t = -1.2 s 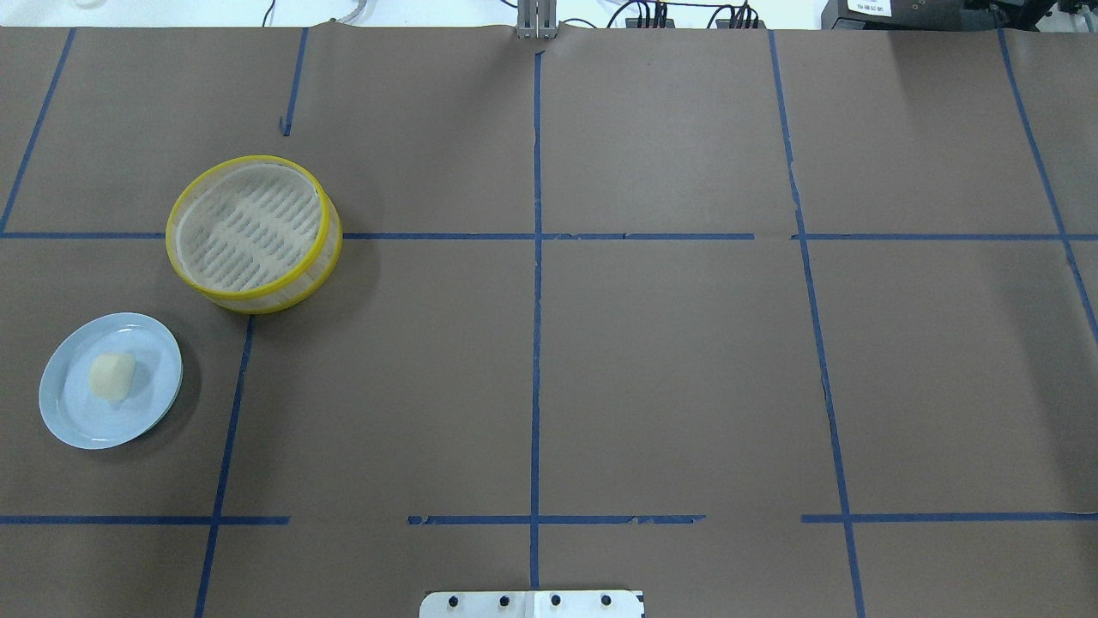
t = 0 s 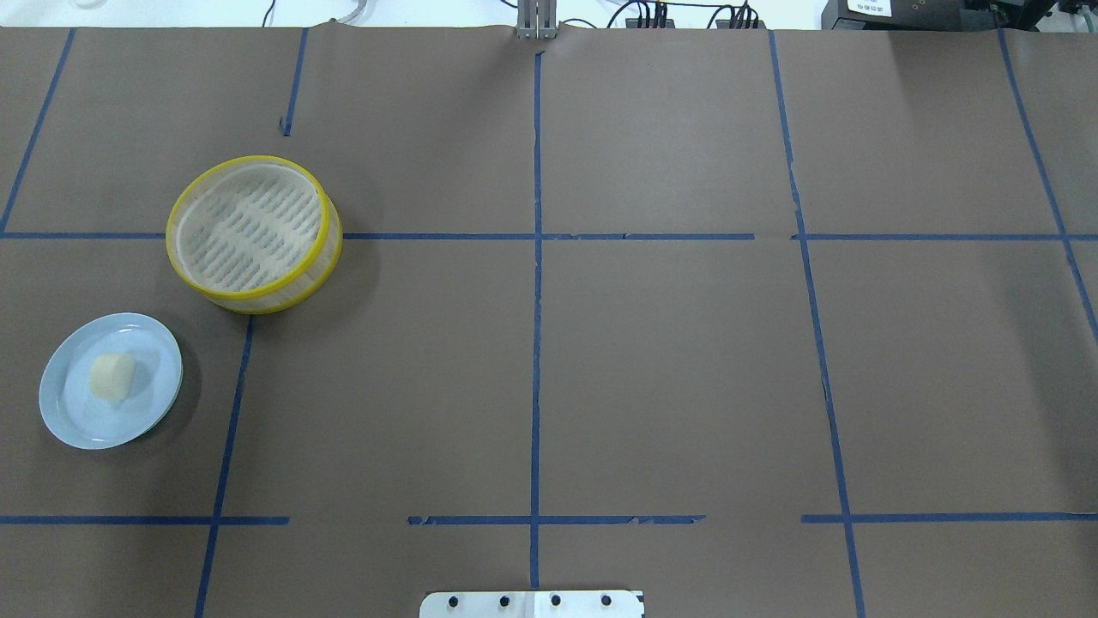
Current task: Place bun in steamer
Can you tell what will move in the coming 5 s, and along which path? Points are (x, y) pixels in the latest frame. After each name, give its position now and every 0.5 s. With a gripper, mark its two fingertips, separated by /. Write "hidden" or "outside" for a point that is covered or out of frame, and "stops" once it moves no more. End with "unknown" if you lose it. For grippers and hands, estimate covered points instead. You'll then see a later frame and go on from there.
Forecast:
white bun: (112, 376) (112, 376) (112, 376) (112, 376) (110, 379) (114, 374) (137, 310) (188, 255) (244, 218) (257, 229) (259, 223)
robot's left gripper: outside outside/(32, 305) (75, 353)/(137, 351) (87, 366)/(145, 364) (96, 370)/(139, 369) (115, 367)/(131, 366) (129, 310)/(146, 309) (206, 229)/(224, 228) (239, 212)/(259, 210) (250, 225)/(274, 222) (243, 230)/(286, 225)

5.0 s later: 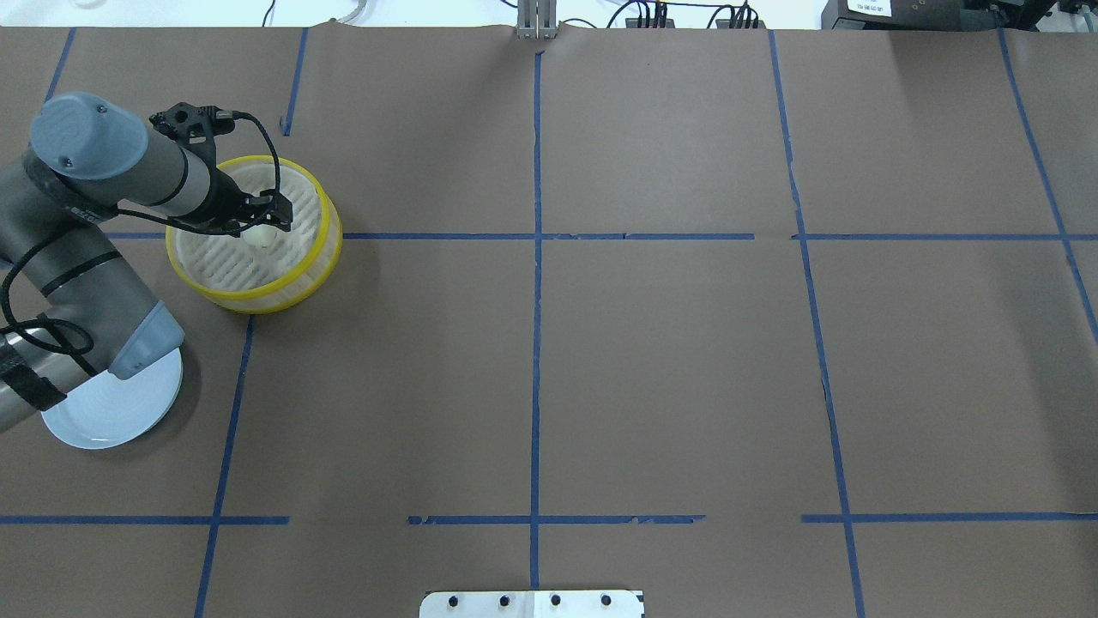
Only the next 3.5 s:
robot's left gripper: (243, 230)/(285, 226) (197, 185)/(260, 181) outside/(64, 191) outside outside outside outside outside

